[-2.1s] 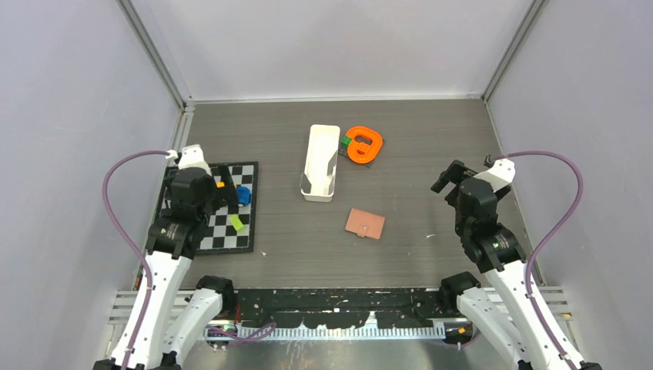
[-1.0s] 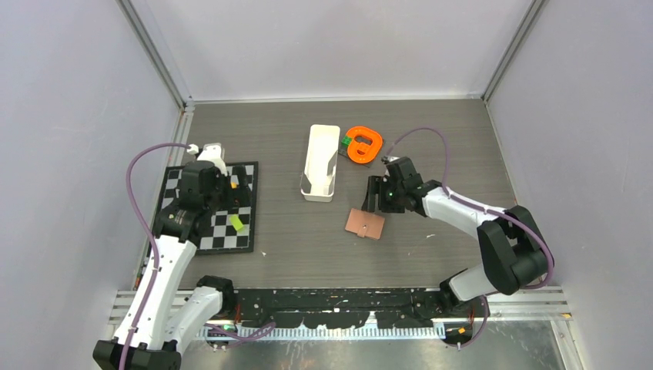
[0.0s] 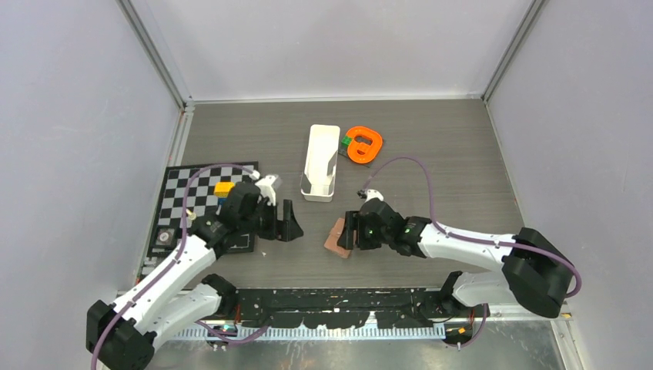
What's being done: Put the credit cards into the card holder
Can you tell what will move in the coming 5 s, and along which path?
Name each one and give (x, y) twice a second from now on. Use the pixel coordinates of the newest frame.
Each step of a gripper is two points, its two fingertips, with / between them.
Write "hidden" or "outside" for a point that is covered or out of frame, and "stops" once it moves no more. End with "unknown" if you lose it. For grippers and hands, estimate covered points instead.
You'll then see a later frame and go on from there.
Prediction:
brown leather card holder: (342, 238) (343, 237) (342, 237) (342, 236) (347, 237) (355, 243) (358, 251) (357, 251) (357, 251) (358, 245) (365, 236)
robot's left gripper: (283, 229)/(303, 232) (308, 242)/(326, 241) (329, 244)/(340, 245) (332, 247)/(334, 247) (324, 236)/(338, 241) (339, 236)/(347, 250) (344, 256)/(351, 271) (340, 244)/(350, 259) (346, 248)/(351, 256) (344, 244)/(346, 245) (312, 228)/(332, 234)
robot's right gripper: (339, 243)/(355, 242) (348, 236)/(364, 241) (343, 226)/(353, 234) (340, 229)/(344, 233) (347, 233)/(348, 233) (354, 240)/(356, 240) (350, 246)/(351, 246) (349, 246)/(351, 246) (349, 246)/(351, 246) (351, 238)/(353, 238) (364, 229)/(366, 230)

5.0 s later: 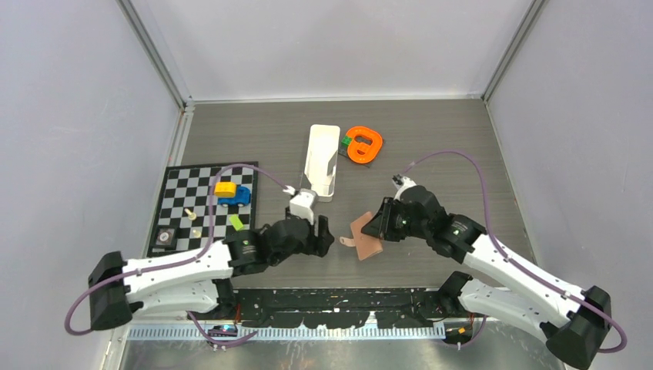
brown leather card holder: (365, 236) (364, 234) (362, 236) (343, 254) (337, 265) (324, 265) (318, 267) (316, 268) (322, 267) stops
robot's left gripper: (314, 230)/(333, 237) (329, 234)/(349, 238) (341, 235)/(343, 235) (336, 246)/(337, 246) (331, 252)/(331, 252) (308, 256)/(308, 256) (290, 264)/(291, 264) (288, 267)/(289, 267) (290, 265)/(291, 265) stops
robot's right gripper: (364, 230)/(365, 231) (361, 226)/(363, 227) (361, 229)/(362, 229) (362, 244)/(378, 247) (353, 246)/(368, 248) (336, 259)/(346, 260) (325, 261)/(333, 262) (322, 258)/(332, 258) (330, 257)/(345, 257) (330, 255)/(340, 254) (334, 262)/(344, 262)

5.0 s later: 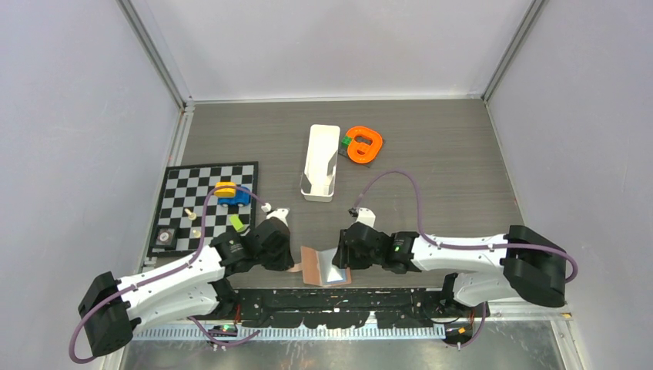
robot's left gripper: (291, 263)/(292, 263) (291, 263)/(292, 263) (292, 263)/(293, 263) (293, 264)/(294, 264) (295, 261)/(298, 262) (288, 251)/(305, 253) (293, 252)/(309, 253) (302, 254)/(314, 254) (313, 256)/(314, 256) stops
robot's right gripper: (334, 261)/(344, 261) (329, 264)/(339, 264) (316, 266)/(325, 266) (302, 271)/(311, 270) (301, 274)/(310, 273) (302, 273)/(311, 273) (305, 274)/(312, 273) (307, 274)/(314, 274) (313, 270)/(321, 269) (340, 265)/(351, 265) (341, 265)/(351, 265)

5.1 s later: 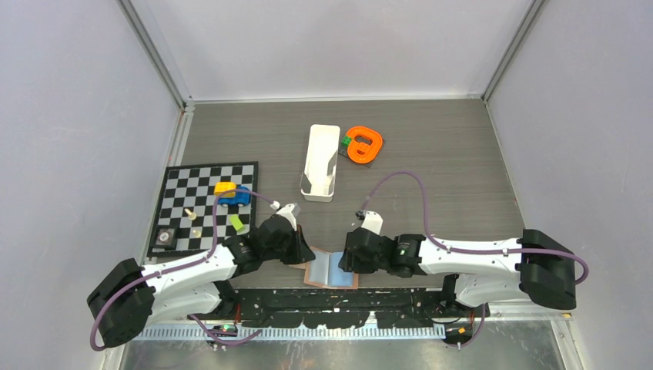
brown leather card holder: (331, 269) (331, 269) (331, 269) (331, 270) (330, 270) (330, 270) (330, 270) (330, 270) (323, 270) (315, 271) (309, 269)
robot's left gripper: (313, 255)/(314, 255) (313, 255)/(314, 255) (313, 255)/(314, 255) (312, 256)/(313, 256) (311, 256)/(312, 256) (311, 257)/(312, 257) (310, 257)/(311, 257) (310, 258)/(311, 258) (305, 254)/(307, 254) (288, 251)/(299, 250) (276, 245)/(294, 242)
robot's right gripper: (340, 265)/(350, 265) (340, 265)/(350, 266) (342, 266)/(351, 266) (337, 268)/(346, 269) (343, 269)/(352, 270) (341, 269)/(350, 270) (335, 267)/(342, 268) (324, 270)/(331, 271) (311, 268)/(320, 268) (303, 268)/(312, 268) (292, 269)/(303, 268)

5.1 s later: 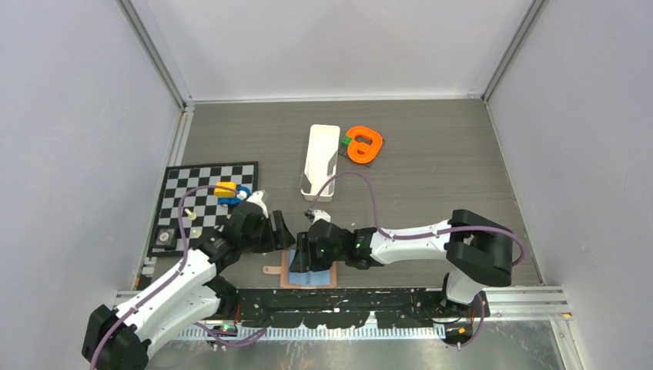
black credit card: (306, 184) (306, 184) (306, 184) (306, 184) (306, 184) (306, 182) (307, 177) (332, 221) (336, 244) (335, 254) (330, 266)
robot's left gripper: (276, 243)/(294, 239) (273, 237)/(293, 233) (269, 198)/(294, 197) (291, 177)/(308, 177) (299, 180)/(306, 180) (303, 180)/(303, 180) (304, 173)/(305, 173) (326, 214)/(326, 214) (329, 235)/(329, 236) (320, 227)/(330, 235) (272, 244)/(294, 242)
robot's right gripper: (291, 269)/(302, 268) (289, 272)/(304, 269) (330, 203)/(353, 204) (376, 196)/(399, 200) (383, 202)/(404, 207) (383, 203)/(404, 208) (383, 200)/(406, 204) (358, 215)/(372, 211) (342, 241)/(347, 236) (336, 243)/(336, 243) (328, 263)/(328, 263)

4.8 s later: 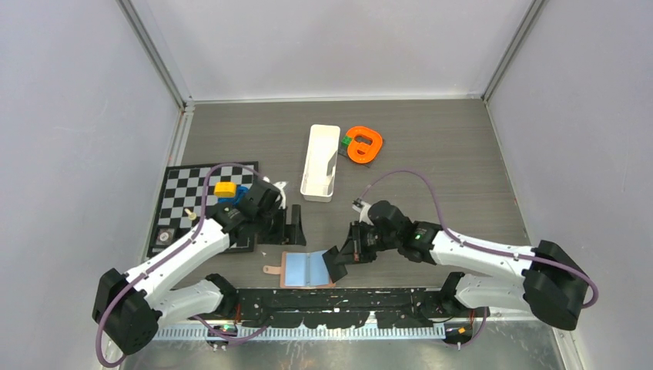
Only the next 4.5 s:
brown leather card holder: (308, 269) (308, 269) (308, 269) (308, 270) (312, 269) (316, 268) (322, 268) stops
black credit card: (335, 264) (321, 269) (316, 269) (312, 269) (312, 268) (314, 266) (320, 266) (325, 266) (318, 269) (318, 269)
robot's left gripper: (283, 242)/(305, 242) (269, 258)/(288, 255) (272, 262)/(287, 259) (275, 266)/(286, 264) (283, 268)/(287, 267) (289, 268)/(292, 267) (293, 269)/(294, 268) (296, 268)/(296, 268) stops
robot's right gripper: (335, 262)/(335, 262) (321, 267)/(321, 267) (314, 267)/(314, 267) (312, 267)/(312, 267) (311, 266)/(311, 266) (316, 263)/(316, 263) (318, 263)/(324, 264) (316, 266)/(331, 265) (305, 273)/(324, 269) (303, 271)/(325, 266)

